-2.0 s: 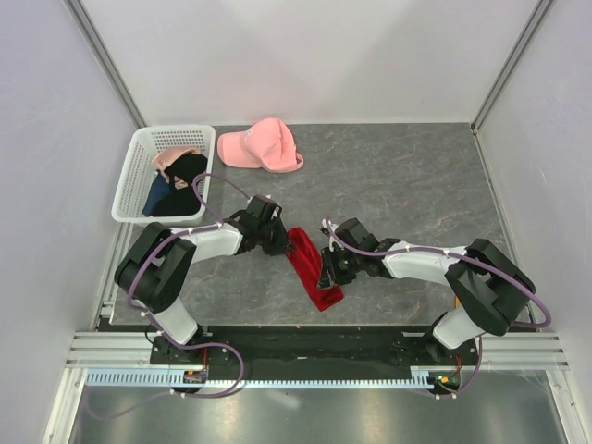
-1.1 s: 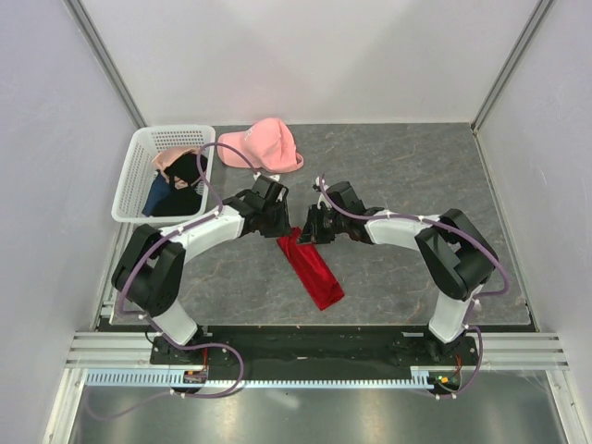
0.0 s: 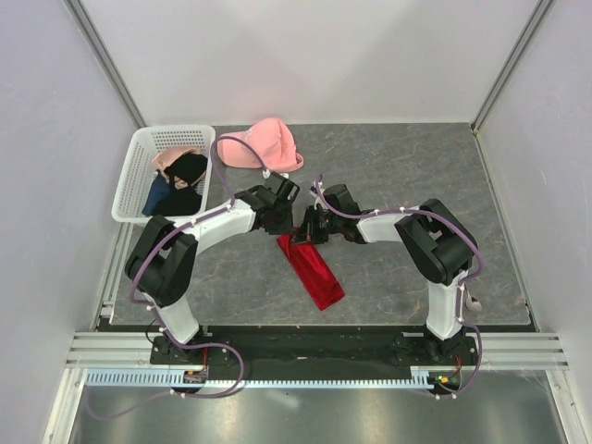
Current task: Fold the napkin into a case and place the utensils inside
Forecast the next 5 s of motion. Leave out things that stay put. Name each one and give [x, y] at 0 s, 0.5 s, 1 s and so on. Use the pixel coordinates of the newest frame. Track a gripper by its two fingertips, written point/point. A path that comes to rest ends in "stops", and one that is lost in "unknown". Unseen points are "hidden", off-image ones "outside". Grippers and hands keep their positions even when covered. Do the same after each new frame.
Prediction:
red napkin: [311, 270] [311, 270] [310, 270] [311, 270] [311, 272] [307, 272] [304, 273] [301, 275] stops
robot's left gripper: [288, 232]/[293, 232] [289, 233]/[291, 232] [290, 232]/[290, 232] [294, 237]/[294, 237] [288, 234]/[290, 234] [283, 240]/[283, 240] [284, 244]/[284, 244] [283, 240]/[283, 240] [282, 251]/[282, 251] [282, 250]/[282, 250] [293, 272]/[293, 272]
robot's right gripper: [293, 242]/[293, 242] [294, 239]/[294, 239] [291, 238]/[291, 238] [287, 241]/[287, 241] [297, 244]/[297, 244] [296, 248]/[296, 248] [284, 253]/[284, 253] [294, 252]/[294, 252] [297, 262]/[297, 262] [291, 264]/[291, 264] [297, 261]/[298, 261]

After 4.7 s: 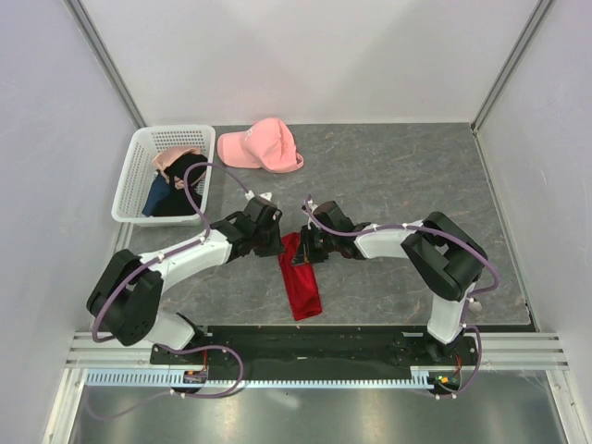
red napkin: [300, 277] [300, 277] [301, 277] [299, 277] [299, 278] [299, 279] [299, 279] [295, 277] [292, 277] [292, 277] [285, 288]
robot's left gripper: [285, 251]/[285, 251] [300, 277]/[300, 277] [303, 291]/[303, 291] [296, 301]/[296, 301] [280, 281]/[280, 281] [274, 277]/[274, 277] [253, 262]/[253, 262] [250, 260]/[250, 260] [245, 255]/[245, 255] [238, 254]/[238, 254] [237, 253]/[237, 253]
robot's right gripper: [294, 263]/[294, 263] [302, 264]/[305, 263] [315, 293]/[315, 293] [305, 299]/[305, 299] [305, 297]/[305, 297] [287, 269]/[294, 266] [287, 268]/[297, 265] [277, 268]/[288, 264] [274, 270]/[285, 264] [281, 264]/[281, 264] [272, 271]/[272, 271]

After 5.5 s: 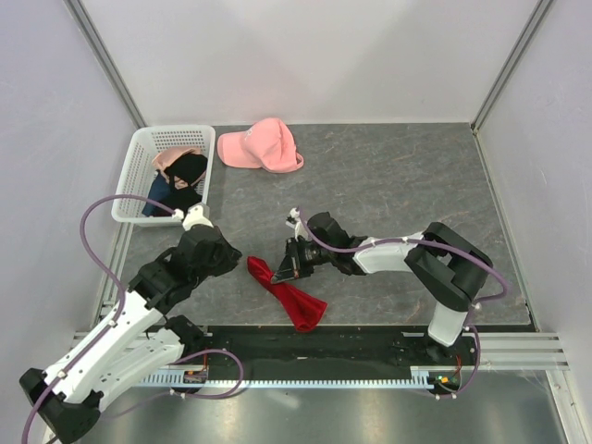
red napkin: [289, 294] [299, 284] [303, 281] [302, 278] [300, 276] [298, 271] [297, 269] [275, 269] [257, 270] stops
robot's left gripper: [240, 253]/[240, 253] [257, 257]/[257, 257] [270, 257]/[270, 257] [285, 250]/[285, 250] [283, 249]/[283, 249] [277, 256]/[277, 256] [265, 262]/[265, 262] [251, 252]/[251, 252] [242, 246]/[242, 246] [257, 242]/[260, 241] [283, 240]/[287, 239]
robot's right gripper: [274, 280]/[274, 280] [287, 272]/[287, 272] [297, 268]/[299, 269] [312, 235]/[323, 233] [321, 296]/[324, 296] [330, 281]/[333, 280] [326, 270]/[331, 269] [309, 273]/[314, 271] [279, 277]/[285, 274] [348, 229]/[375, 235] [452, 242]/[472, 265]

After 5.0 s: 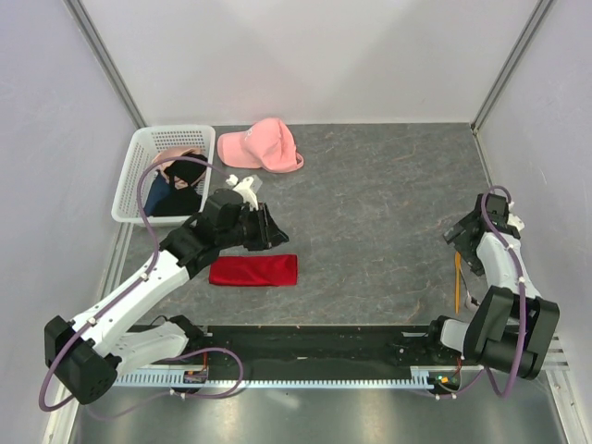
orange plastic knife: [457, 280] [446, 272] [421, 254] [372, 246] [341, 250] [335, 253] [335, 254] [336, 256] [336, 256] [332, 254] [327, 246]
robot's left gripper: [284, 238]/[288, 238] [286, 237]/[290, 236] [286, 236]/[290, 236] [300, 250]/[312, 250] [320, 262]/[332, 264] [307, 248]/[318, 250] [292, 244]/[303, 246] [290, 246]/[302, 248] [291, 247]/[303, 249] [293, 252]/[305, 253] [302, 261]/[314, 262]
robot's right gripper: [451, 244]/[471, 267] [444, 256]/[461, 275] [437, 254]/[440, 257] [376, 239]/[376, 239] [347, 237]/[347, 237] [331, 237]/[343, 242] [325, 246]/[335, 251] [329, 247]/[340, 251] [330, 250]/[339, 255] [333, 255]/[333, 255] [334, 247]/[334, 247]

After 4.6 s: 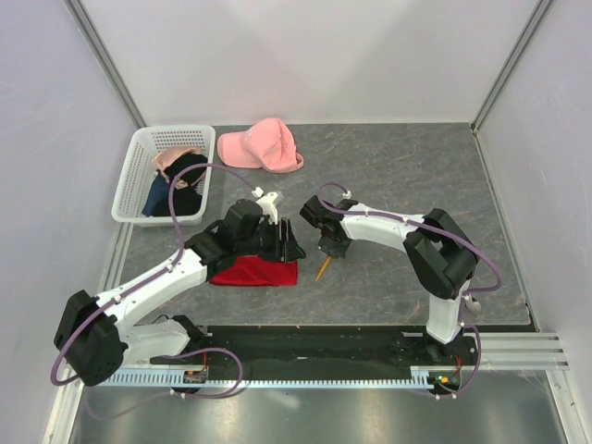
orange plastic knife: [331, 253] [327, 245] [323, 238] [315, 252] [305, 268] [300, 282] [298, 289] [302, 284] [289, 270] [288, 265] [282, 262]
robot's left gripper: [293, 253]/[305, 254] [304, 262]/[316, 263] [319, 265]/[322, 264] [314, 271]/[314, 271] [297, 298]/[297, 298] [291, 309]/[291, 309] [290, 313]/[290, 313] [290, 312]/[290, 312] [253, 260]/[262, 258] [229, 256]/[229, 256] [217, 265]/[217, 265]
robot's right gripper: [333, 255]/[333, 255] [331, 244]/[331, 244] [324, 239]/[324, 239] [313, 244]/[335, 244] [333, 258]/[345, 228] [325, 272]/[316, 250] [316, 265]/[312, 256] [315, 262]/[314, 261] [319, 262]/[319, 262] [319, 262]/[319, 262] [311, 258]/[311, 258]

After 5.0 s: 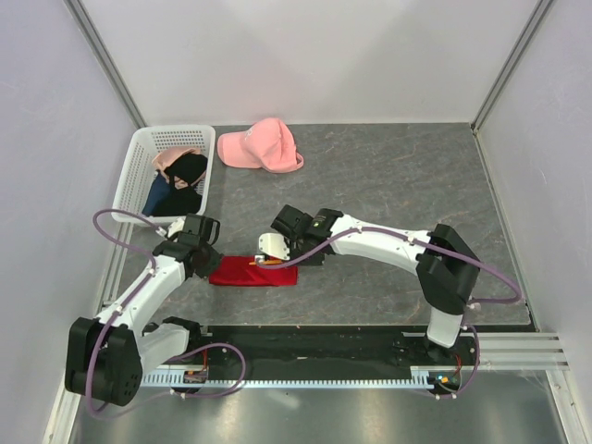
orange plastic knife: [282, 262] [286, 257] [284, 260] [275, 261] [264, 262] [265, 262] [267, 264] [267, 265] [266, 266] [272, 269] [272, 274]
robot's right gripper: [311, 259]/[311, 259] [309, 256]/[309, 256] [309, 258]/[309, 258] [295, 257]/[295, 257] [285, 262]/[285, 262] [287, 260]/[287, 260] [289, 265]/[289, 265] [287, 266]/[287, 266] [288, 266]/[288, 266] [297, 270]/[297, 270] [292, 276]/[292, 276]

